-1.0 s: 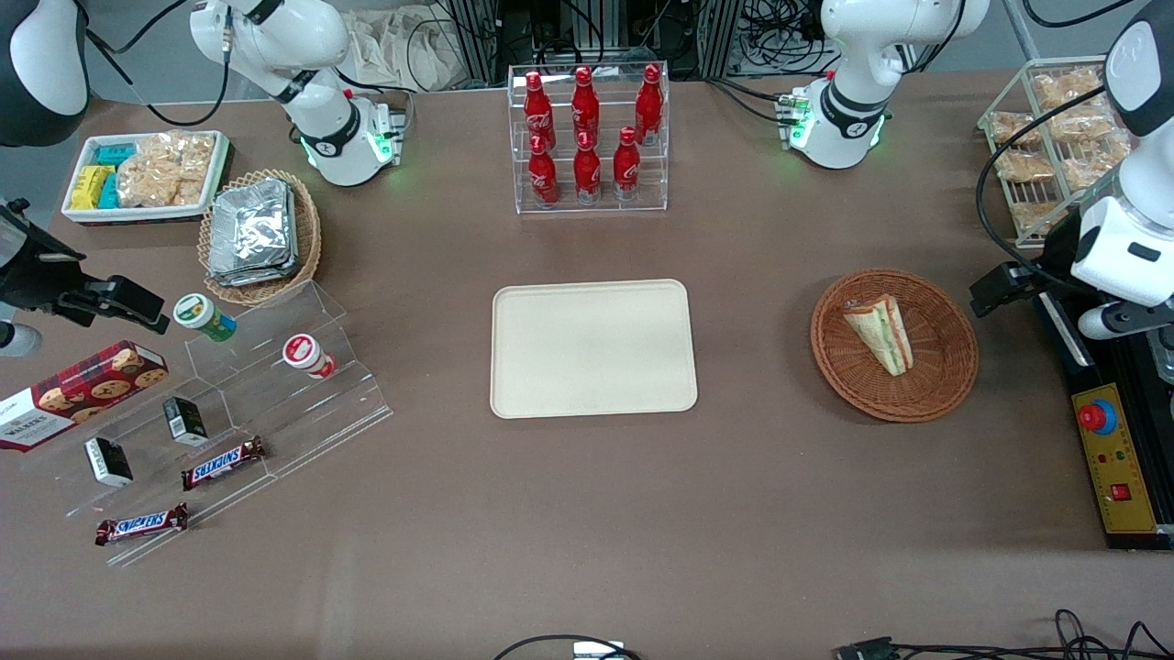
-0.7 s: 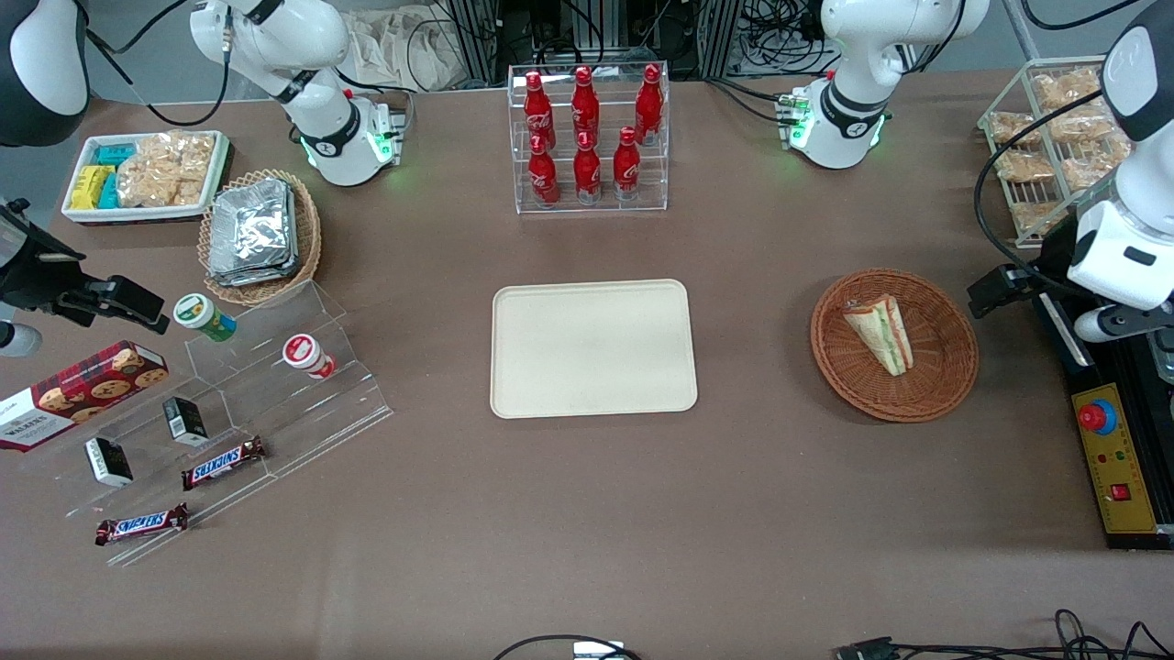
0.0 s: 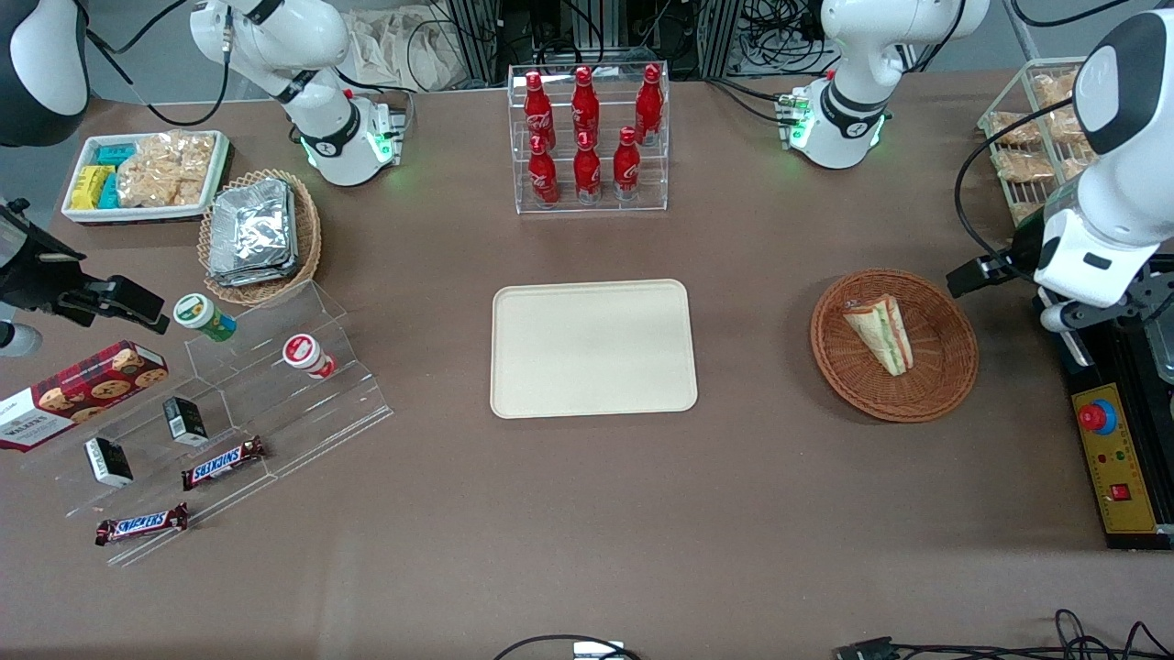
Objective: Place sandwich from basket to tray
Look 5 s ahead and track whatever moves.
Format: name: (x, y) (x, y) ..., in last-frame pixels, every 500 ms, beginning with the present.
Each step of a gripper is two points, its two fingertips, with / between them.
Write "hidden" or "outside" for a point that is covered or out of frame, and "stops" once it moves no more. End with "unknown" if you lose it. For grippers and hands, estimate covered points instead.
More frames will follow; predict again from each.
wrapped triangular sandwich: (882, 334) (882, 334) (882, 334) (882, 334) (882, 334) (880, 335) (891, 333) (930, 324) (1019, 307) (906, 310) hidden
right gripper: (948, 277)/(956, 295) (950, 275)/(957, 293) (898, 326)/(910, 335) (881, 335)/(902, 336) (866, 341)/(895, 334) (867, 341)/(891, 333) (884, 337)/(902, 329) (927, 331)/(944, 319) (1022, 313)/(1035, 300) (899, 308)/(914, 297) (779, 324)/(794, 316)

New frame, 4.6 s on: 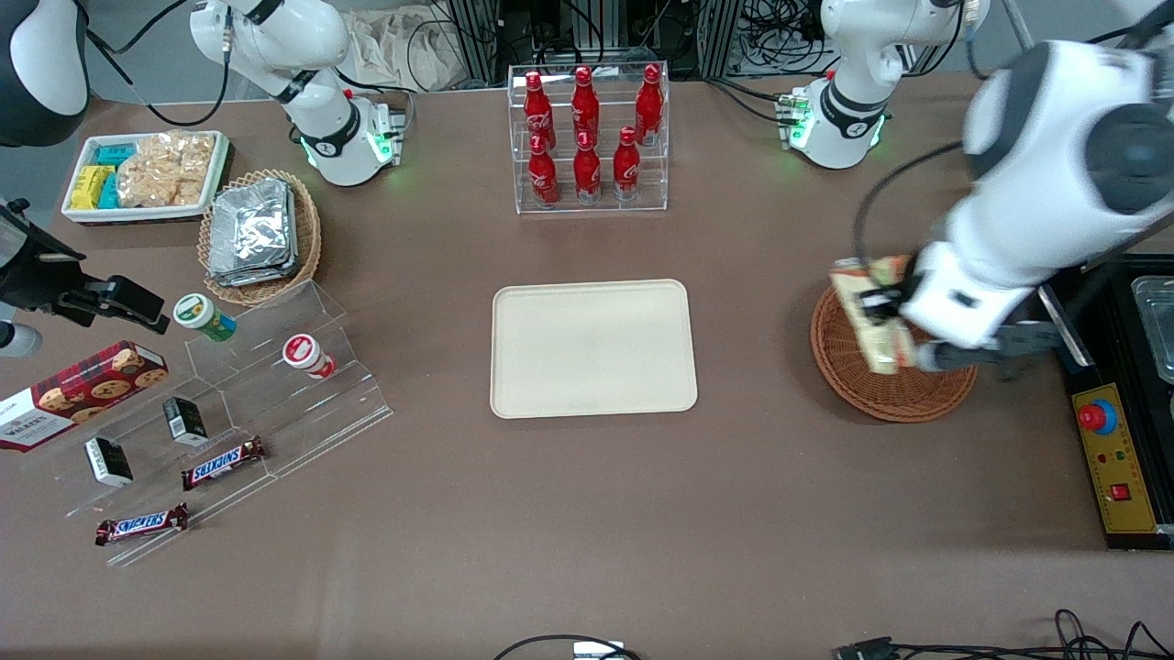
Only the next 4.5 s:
wrapped triangular sandwich: (875, 312) hidden hidden hidden hidden hidden (664, 352) stops
right gripper: (866, 308)/(880, 297) (757, 328)/(773, 321) (649, 347)/(665, 345) (648, 350)/(665, 348) (652, 352)/(670, 350) (645, 348)/(674, 348) (668, 340)/(690, 348) (761, 328)/(769, 342) (898, 305)/(903, 324) (1002, 288)/(1005, 310)

